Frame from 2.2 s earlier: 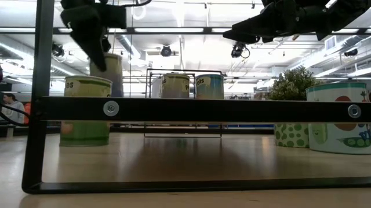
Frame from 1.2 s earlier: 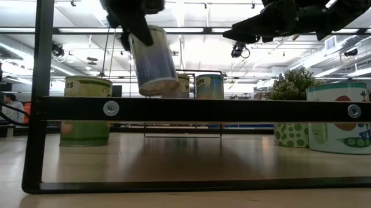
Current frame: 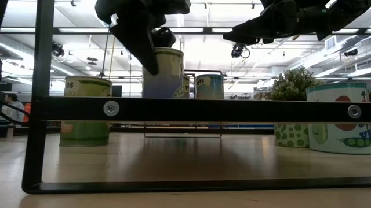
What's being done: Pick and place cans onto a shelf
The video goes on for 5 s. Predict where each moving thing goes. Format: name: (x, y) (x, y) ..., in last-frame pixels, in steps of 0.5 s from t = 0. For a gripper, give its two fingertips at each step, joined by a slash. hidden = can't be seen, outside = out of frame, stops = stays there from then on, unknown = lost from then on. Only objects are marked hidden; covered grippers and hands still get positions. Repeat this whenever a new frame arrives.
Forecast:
purple and yellow can: (163, 79) (166, 80) (170, 81) (172, 81) (172, 81) (173, 82) (173, 81) stops
robot's left gripper: (171, 77)/(158, 74) (175, 76)/(162, 74) (181, 72)/(169, 73) (179, 73)/(169, 73) (177, 73)/(169, 73) (176, 75)/(171, 72) (178, 72)/(171, 72) (179, 70)/(172, 69) stops

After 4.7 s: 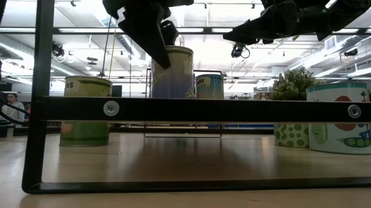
robot's left gripper: (179, 71)/(170, 67) (179, 71)/(171, 69) (178, 71)/(173, 68) (180, 70)/(174, 67) (181, 70)/(175, 67) (181, 68)/(166, 59) (180, 68)/(168, 59) (181, 68)/(170, 60) stops

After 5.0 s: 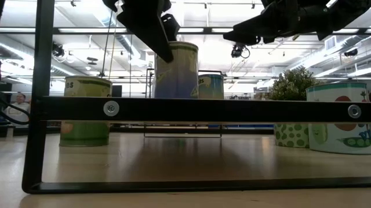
purple and yellow can: (176, 75) (177, 75) (179, 75) (179, 75) (179, 75) (181, 76) (185, 78) (188, 80) (192, 81) (195, 83) (196, 84)
robot's left gripper: (182, 65)/(172, 60) (184, 64)/(174, 57) (190, 60)/(179, 53) (197, 41)/(192, 31) (188, 42)/(184, 28) (187, 23)/(177, 27) (182, 53)/(165, 69) (180, 46)/(171, 68) (181, 47)/(175, 69) (183, 40)/(176, 62) (206, 52)/(197, 74)

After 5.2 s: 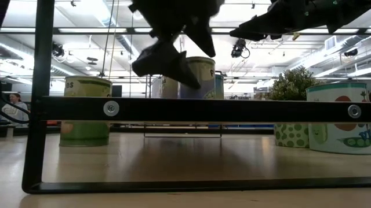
purple and yellow can: (197, 84) (197, 87) (197, 88) (198, 89) (201, 89) stops
robot's left gripper: (213, 56)/(200, 87) (226, 49)/(213, 75) (205, 50)/(190, 72) (199, 51)/(182, 75) (203, 52)/(189, 74) (193, 55)/(175, 71) (178, 58)/(163, 62) (129, 58)/(126, 42) (76, 55)/(64, 42) (47, 74)/(24, 69) (67, 111)/(67, 103)

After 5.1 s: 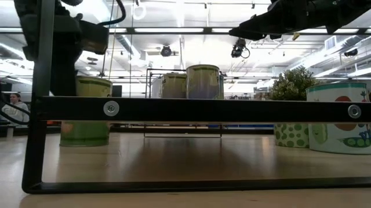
green and yellow can: (86, 111) (95, 98) (104, 84) (130, 73) (160, 81) (166, 86) (168, 88) stops
robot's left gripper: (73, 111)/(76, 104) (86, 107)/(91, 98) (86, 94)/(87, 87) (126, 65)/(129, 53) (155, 87)/(159, 76) (159, 87)/(161, 78) (161, 89)/(161, 84) (162, 86)/(160, 82) (161, 87)/(161, 81) stops

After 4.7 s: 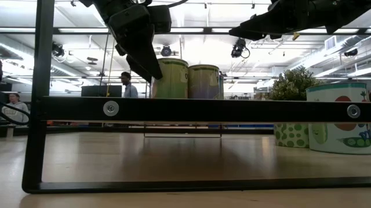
robot's left gripper: (161, 87)/(163, 78) (164, 81)/(162, 81) (165, 74)/(163, 78) (164, 58)/(164, 61) (164, 56)/(163, 59) (140, 60)/(138, 63) (132, 70)/(126, 70) (139, 67)/(136, 64) (145, 61)/(147, 57) (144, 64)/(143, 56) (141, 66)/(141, 55)
robot's right gripper: (239, 27)/(228, 33) (239, 27)/(228, 33) (239, 27)/(228, 33) (239, 27)/(228, 34) (240, 28)/(229, 35) (240, 55)/(231, 57) (243, 67)/(234, 71) (243, 87)/(233, 87) (240, 80)/(228, 83) (224, 92)/(214, 94) (228, 86)/(219, 88)

